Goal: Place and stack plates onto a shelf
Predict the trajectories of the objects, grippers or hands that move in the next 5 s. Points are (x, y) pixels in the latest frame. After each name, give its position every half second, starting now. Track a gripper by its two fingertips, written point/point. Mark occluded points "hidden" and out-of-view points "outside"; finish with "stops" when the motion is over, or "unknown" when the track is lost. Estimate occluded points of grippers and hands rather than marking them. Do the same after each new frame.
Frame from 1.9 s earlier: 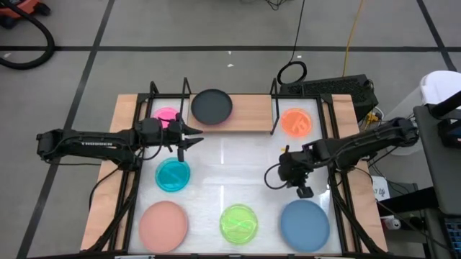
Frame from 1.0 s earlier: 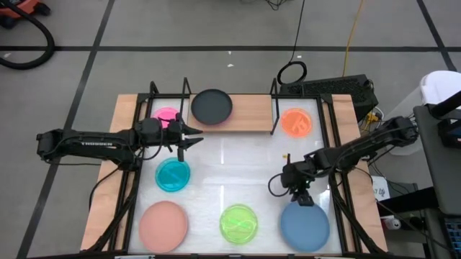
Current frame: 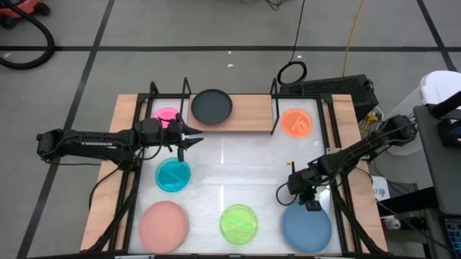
large blue plate: (307, 227) (288, 216) (249, 168) (237, 125) (225, 113) (212, 101) (214, 106) stops
robot's left gripper: (203, 132)/(204, 139) (203, 130)/(204, 136) (202, 128)/(203, 134) (200, 124)/(202, 129) (200, 123)/(202, 129) (201, 124)/(203, 130) (201, 124)/(203, 130) (200, 128)/(202, 133) (201, 123)/(203, 128) (200, 134)/(201, 141) (180, 179)/(178, 185)
robot's right gripper: (300, 205)/(300, 205) (281, 199)/(281, 199) (257, 151)/(257, 151) (256, 108)/(256, 108) (235, 85)/(235, 85) (229, 93)/(230, 92) (227, 91)/(229, 90) (229, 91)/(230, 88) (240, 131)/(241, 126) (239, 136)/(241, 131) (239, 137)/(240, 133)

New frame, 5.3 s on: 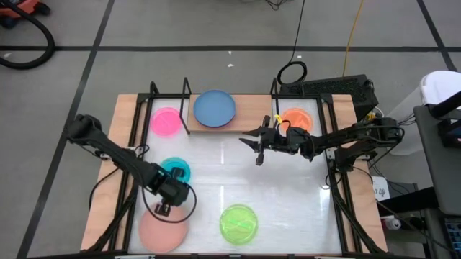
large salmon pink plate: (164, 227) (164, 227) (165, 227) (174, 232) (202, 199) (216, 137) (219, 109) (219, 107) (218, 105) (216, 105) (214, 107)
robot's left gripper: (181, 194)/(178, 200) (182, 200)/(179, 206) (179, 203)/(177, 209) (181, 209)/(181, 210) (205, 179)/(205, 180) (210, 118)/(210, 118) (201, 85)/(201, 85) (202, 93)/(202, 93) (201, 92)/(203, 93) (200, 92)/(201, 93) (198, 87)/(202, 91)

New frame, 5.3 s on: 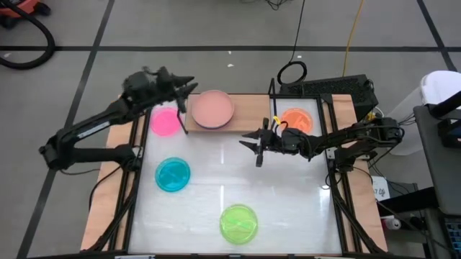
robot's left gripper: (194, 78)/(197, 84) (171, 99)/(174, 105) (181, 116)/(182, 122) stops
robot's right gripper: (239, 141)/(240, 136) (256, 133)/(257, 129) (270, 135)/(272, 130) (279, 147)/(280, 143) (283, 150)/(285, 145) (289, 137)/(293, 130) (292, 135)/(297, 129) (294, 132)/(294, 132) (292, 123)/(292, 123) (294, 138)/(298, 132) (296, 137)/(301, 132)

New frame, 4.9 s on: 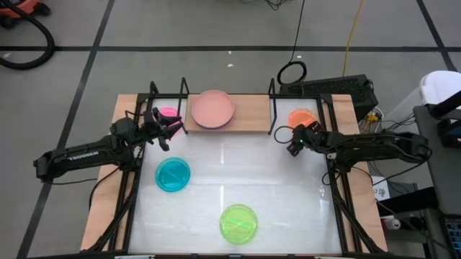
small translucent orange plate: (303, 123) (303, 123) (297, 119) (282, 100) (262, 99) (251, 107) (251, 114) stops
robot's right gripper: (296, 138)/(301, 133) (299, 135)/(299, 135) (287, 129)/(287, 129) (285, 102)/(285, 102) (259, 101)/(259, 101) (245, 118)/(245, 118) (244, 126)/(244, 126) (243, 122)/(243, 122) (242, 124)/(243, 121) (234, 131)/(236, 126) (235, 145)/(235, 140)

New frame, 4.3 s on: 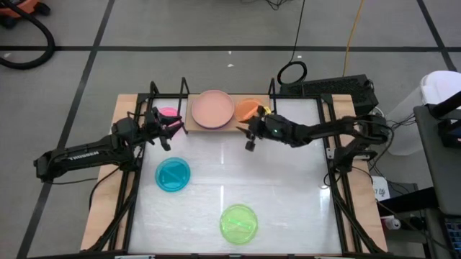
small translucent magenta plate: (166, 122) (166, 122) (166, 122) (166, 122) (167, 122) (167, 120) (164, 119) (161, 117) (154, 105) (184, 84) (228, 91)
robot's left gripper: (182, 117)/(184, 123) (185, 118)/(188, 123) (188, 120)/(191, 125) (177, 123)/(181, 128) (171, 130)/(175, 135) (166, 129)/(171, 134) (170, 133)/(170, 134) (169, 128)/(169, 128) (166, 119)/(166, 119) (177, 97)/(177, 97) (224, 110)/(224, 110)
robot's right gripper: (236, 126)/(237, 122) (234, 140)/(235, 135) (236, 145)/(237, 141) (236, 144)/(237, 139) (237, 144)/(238, 139) (237, 144)/(238, 139) (237, 144)/(238, 139) (237, 144)/(238, 139) (237, 144)/(238, 139) (237, 143)/(237, 139) (248, 138)/(249, 133)

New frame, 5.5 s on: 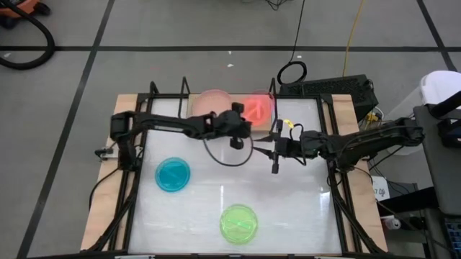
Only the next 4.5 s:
robot's left gripper: (251, 122)/(251, 122) (248, 126)/(248, 127) (245, 120)/(245, 123) (241, 113)/(241, 120) (213, 98)/(216, 105) (200, 123)/(202, 129) stops
robot's right gripper: (252, 147)/(253, 141) (255, 146)/(255, 140) (255, 147)/(255, 141) (255, 146)/(256, 140) (255, 148)/(256, 143) (252, 148)/(253, 142) (245, 162)/(244, 157) (253, 189)/(252, 184) (247, 205)/(246, 201) (245, 210)/(243, 203)

